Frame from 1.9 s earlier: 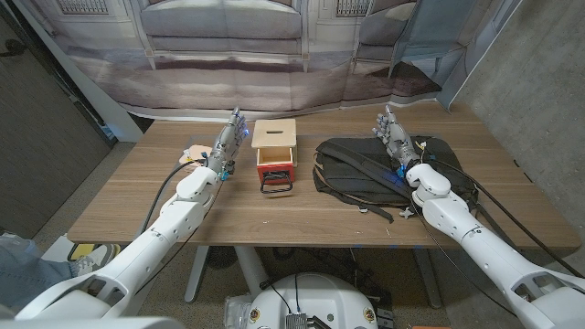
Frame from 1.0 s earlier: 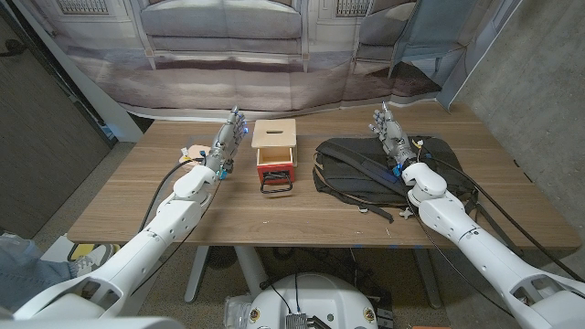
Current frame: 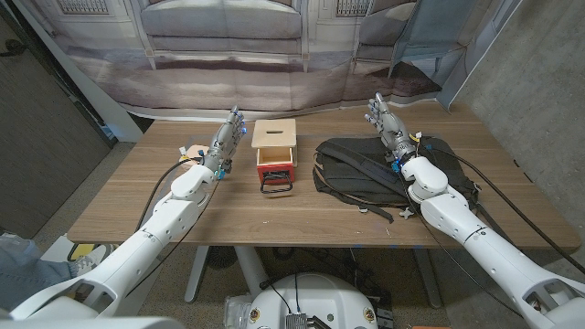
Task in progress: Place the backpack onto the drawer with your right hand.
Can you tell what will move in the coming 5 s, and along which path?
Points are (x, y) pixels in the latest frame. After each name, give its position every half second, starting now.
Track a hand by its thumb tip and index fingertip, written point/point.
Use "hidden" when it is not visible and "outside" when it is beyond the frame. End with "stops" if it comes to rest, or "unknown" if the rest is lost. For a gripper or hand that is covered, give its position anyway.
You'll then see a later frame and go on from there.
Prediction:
right robot hand: (378, 93)/(371, 101) (376, 92)/(369, 99) (371, 90)/(364, 96) (366, 92)/(360, 96) (361, 93)/(355, 96) (353, 94)/(350, 97) (345, 96)/(346, 98) (340, 98)/(341, 96) (334, 103)/(335, 97) (327, 108)/(330, 101) (321, 112)/(325, 103)

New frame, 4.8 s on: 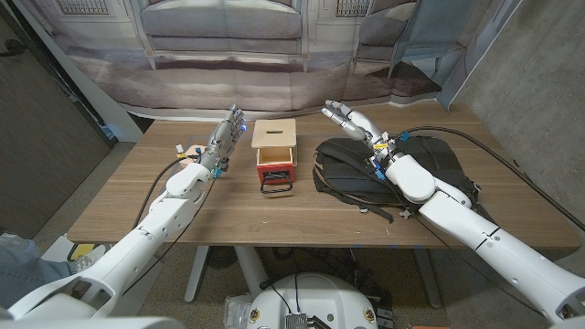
right robot hand: (323, 111)/(326, 102) (319, 114)/(324, 104) (315, 117)/(322, 105) (312, 120)/(320, 105) (309, 125)/(318, 108) (307, 131)/(316, 111) (303, 137)/(313, 113) (300, 142)/(310, 116) (298, 148)/(307, 120) (295, 154)/(304, 124) (296, 158)/(304, 126)

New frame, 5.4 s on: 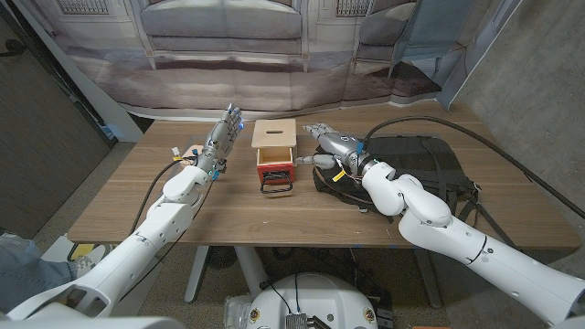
right robot hand: (296, 161)/(303, 127) (294, 164)/(303, 129) (295, 166)/(303, 132) (297, 169)/(304, 133) (301, 170)/(305, 136) (305, 172)/(308, 139) (310, 175)/(311, 141) (312, 178)/(315, 144) (315, 180)/(318, 147) (319, 182)/(321, 151) (324, 181)/(323, 156)

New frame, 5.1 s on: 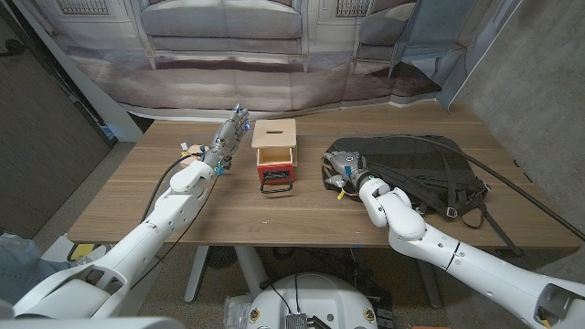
right robot hand: (325, 181)/(324, 157) (328, 177)/(324, 161) (329, 173)/(325, 164) (329, 171)/(325, 165) (328, 170)/(325, 165) (326, 168)/(322, 163) (327, 162)/(323, 157) (328, 155)/(324, 151) (327, 150)/(324, 146) (327, 146)/(324, 142) (329, 140)/(325, 136)

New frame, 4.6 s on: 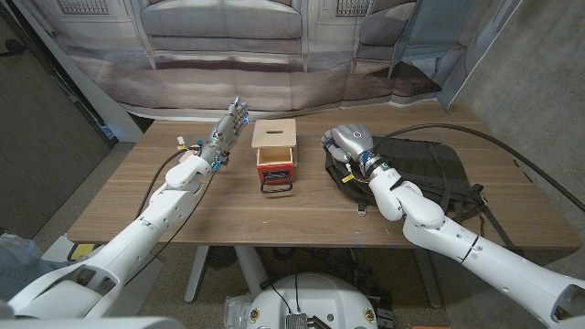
black backpack: (401, 175) (401, 173) (401, 172) (400, 170) (398, 166) (396, 163) (394, 157) (392, 149) (390, 142) (387, 136) (384, 128)
left robot hand: (238, 98)/(245, 104) (236, 96)/(243, 102) (234, 94)/(241, 100) (233, 92)/(240, 98) (233, 91)/(240, 97) (232, 89)/(239, 96) (228, 87)/(236, 94) (225, 86)/(233, 92) stops
right robot hand: (327, 145)/(324, 141) (329, 138)/(326, 134) (331, 131)/(328, 128) (333, 124)/(330, 121) (335, 117)/(331, 114) (336, 110)/(332, 107) (340, 101)/(335, 99) (345, 90)/(340, 87) (350, 79)/(345, 76) (355, 68)/(350, 65) (363, 55)/(357, 53)

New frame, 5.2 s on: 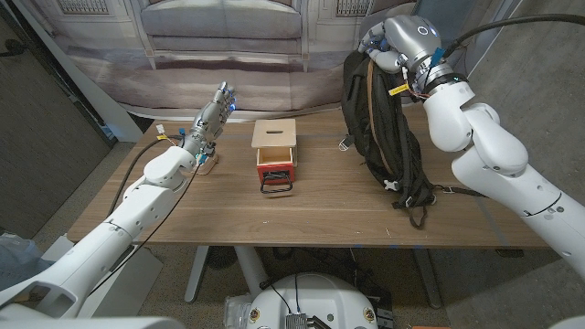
black backpack: (383, 124) (378, 112) (370, 102) (363, 95) (356, 88) (349, 82) (342, 76) (339, 69) (337, 62) (326, 54) (316, 44)
right robot hand: (367, 50)/(361, 48) (375, 37)/(368, 34) (378, 23)/(371, 20) (377, 12)/(370, 8) (372, 3)/(365, 0) outside outside outside outside outside outside

